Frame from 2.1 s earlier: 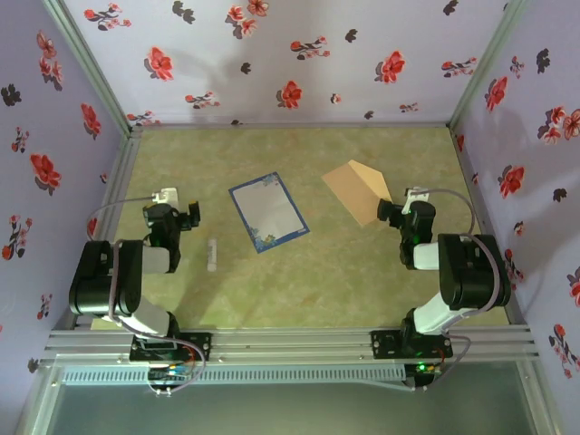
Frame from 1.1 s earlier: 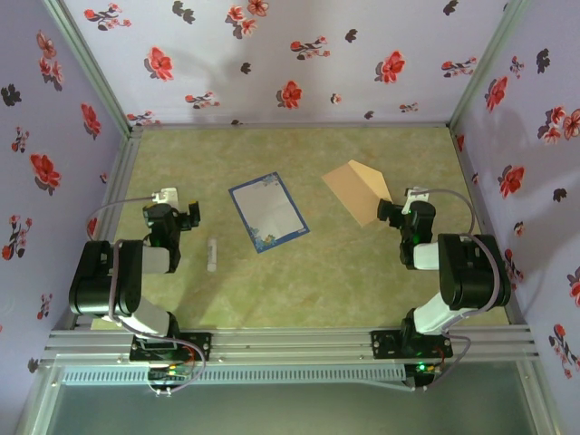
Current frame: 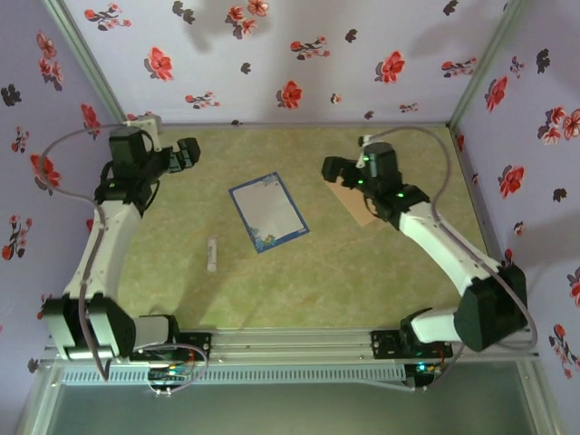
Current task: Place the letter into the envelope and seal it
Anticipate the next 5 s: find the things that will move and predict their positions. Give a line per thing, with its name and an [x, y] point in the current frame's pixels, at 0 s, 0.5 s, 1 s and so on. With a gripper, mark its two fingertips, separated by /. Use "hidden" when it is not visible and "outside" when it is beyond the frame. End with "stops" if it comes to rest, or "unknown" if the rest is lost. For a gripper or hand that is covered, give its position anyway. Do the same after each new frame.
robot's left gripper: [160, 150]/[191, 143] [199, 173]/[223, 162] [207, 188]/[231, 177] [211, 189]/[234, 178] [215, 187]/[239, 178] [224, 192]/[247, 185] [228, 192]/[251, 185] [236, 191]/[258, 183] [248, 194]/[268, 185] [247, 186]/[266, 179] [250, 188]/[259, 185]
robot's right gripper: [330, 163]/[360, 168] [283, 202]/[311, 210] [277, 206]/[303, 216] [276, 211]/[301, 223] stops

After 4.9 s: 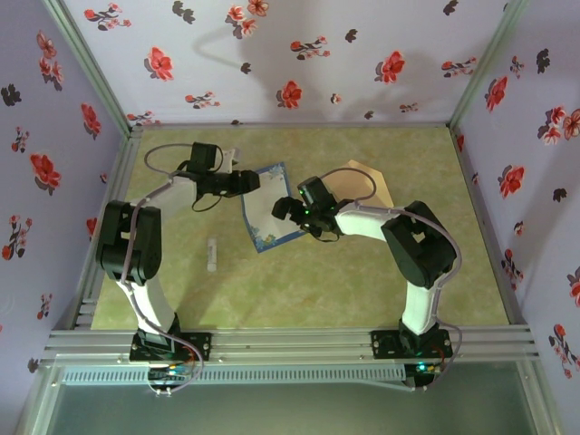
blue-bordered letter paper: [270, 208] [273, 208] [273, 203] [276, 210] [280, 214] [282, 215] [282, 216] [282, 217] [281, 217] [286, 221] [286, 208]
robot's left gripper: [249, 187]/[261, 183] [251, 191]/[251, 191] [248, 185]/[248, 185] [256, 192]/[256, 192] [265, 196]/[266, 197] [272, 201]/[272, 202] [273, 204]/[273, 205] [272, 204]/[274, 206] [263, 193]/[279, 214] [231, 179]/[260, 200] [215, 190]/[246, 195]
robot's right gripper: [279, 212]/[303, 224] [281, 213]/[306, 225] [291, 207]/[316, 220] [286, 153]/[312, 171] [282, 168]/[307, 185] [282, 175]/[301, 189] [279, 181]/[292, 190] [280, 184]/[287, 189] [283, 188]/[284, 188] [287, 197]/[287, 197] [292, 196]/[292, 197]

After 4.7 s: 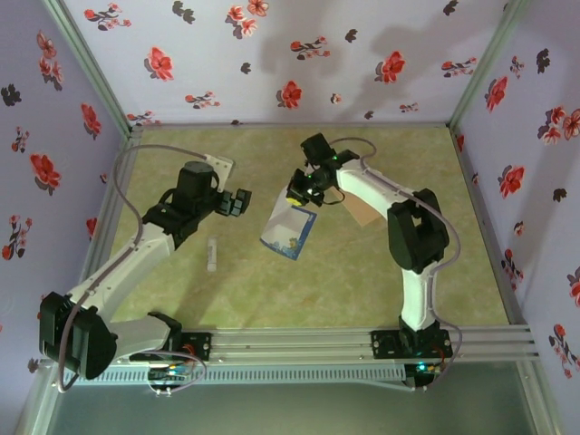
blue-bordered letter paper: [289, 223] [285, 197] [276, 184] [269, 175] [265, 167] [265, 166] [268, 168] stops
robot's left gripper: [213, 180]/[245, 191] [217, 194]/[246, 195] [227, 186]/[251, 182] [236, 180]/[253, 172] [249, 174]/[258, 165] [251, 172]/[258, 163] [251, 168]/[258, 160] [252, 167]/[257, 162] [253, 164]/[256, 162] stops
robot's right gripper: [289, 200]/[290, 200] [290, 184]/[290, 184] [284, 175]/[284, 175] [278, 165]/[278, 165] [275, 156]/[275, 156] [275, 158]/[275, 158] [282, 163]/[282, 163] [283, 163]/[283, 163] [287, 165]/[287, 165] [285, 164]/[290, 168] [290, 164]/[301, 174]

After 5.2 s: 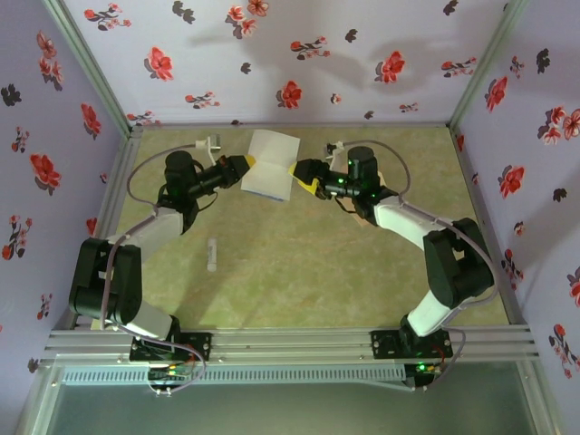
blue-bordered letter paper: [270, 164] [269, 156] [269, 153] [270, 152] [270, 151] [268, 155] [266, 160] [265, 165] [265, 163] [262, 161] [256, 157]
robot's left gripper: [254, 160]/[254, 160] [252, 151]/[252, 150] [252, 150]/[252, 149] [252, 150]/[252, 149] [253, 148]/[253, 148] [253, 147]/[253, 147] [239, 142]/[242, 134] [245, 149]/[248, 142] [243, 161]/[249, 154] [245, 158]/[251, 149] [248, 146]/[249, 144]
robot's right gripper: [291, 171]/[300, 180] [281, 170]/[286, 178] [276, 171]/[278, 175] [283, 165]/[285, 169] [281, 166]/[282, 170] [280, 170]/[280, 170] [279, 172]/[279, 172] [274, 178]/[274, 178] [275, 175]/[275, 175] [271, 180]/[271, 180] [272, 188]/[272, 188]

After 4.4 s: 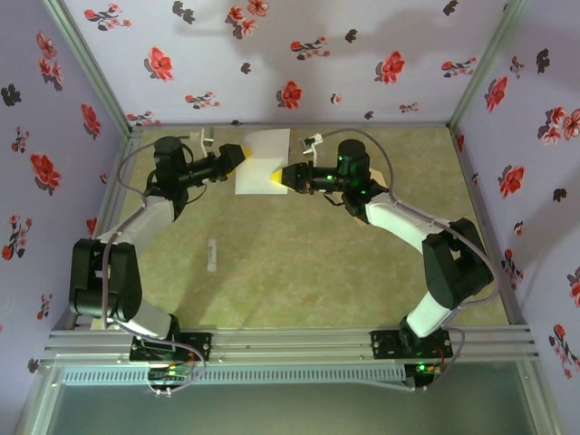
blue-bordered letter paper: [263, 162] [257, 158] [251, 153] [246, 149] [241, 147] [237, 145] [236, 145] [235, 149] [237, 154] [253, 163] [263, 176]
robot's left gripper: [244, 161]/[251, 152] [247, 148]/[250, 143] [246, 142]/[246, 142] [223, 123]/[223, 123] [211, 121]/[211, 121] [210, 124]/[210, 124] [210, 127]/[210, 126] [210, 127]/[210, 127] [208, 139]/[211, 133] [192, 154]/[212, 136] [219, 163]/[240, 155]
robot's right gripper: [273, 178]/[273, 178] [271, 186]/[271, 186] [271, 184]/[274, 186] [280, 173]/[289, 185] [255, 172]/[262, 185] [236, 167]/[239, 182] [240, 156]/[241, 168] [246, 159]/[246, 165] [248, 161]/[248, 161] [263, 162]/[263, 162] [275, 175]/[275, 175]

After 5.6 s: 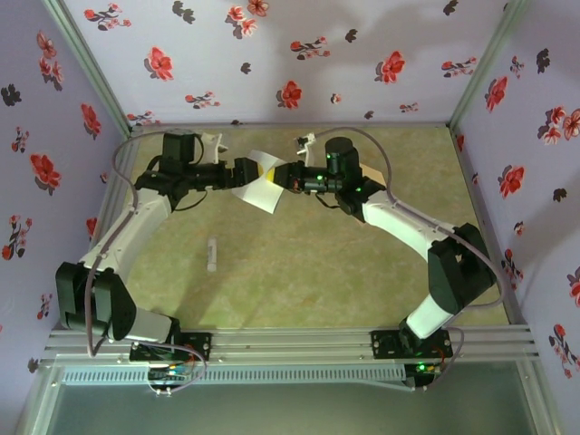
blue-bordered letter paper: [261, 181] [266, 177] [266, 175] [266, 173] [268, 166] [269, 160] [270, 153] [277, 151] stops
robot's left gripper: [244, 176]/[262, 171] [251, 174]/[267, 169] [259, 173]/[272, 169] [262, 172]/[269, 170] [266, 172]/[266, 172] [266, 169]/[266, 168] [266, 153]/[266, 153] [272, 151]/[272, 151] [273, 149]/[273, 148] [273, 150]/[273, 149] [264, 150]/[271, 144]
robot's right gripper: [268, 177]/[268, 177] [266, 171]/[266, 171] [267, 169]/[267, 169] [269, 167]/[269, 167] [271, 166]/[271, 166] [283, 159]/[291, 167] [290, 165]/[297, 175] [279, 167]/[282, 175] [275, 169]/[277, 175] [277, 168]/[277, 170] [279, 169]/[279, 169]

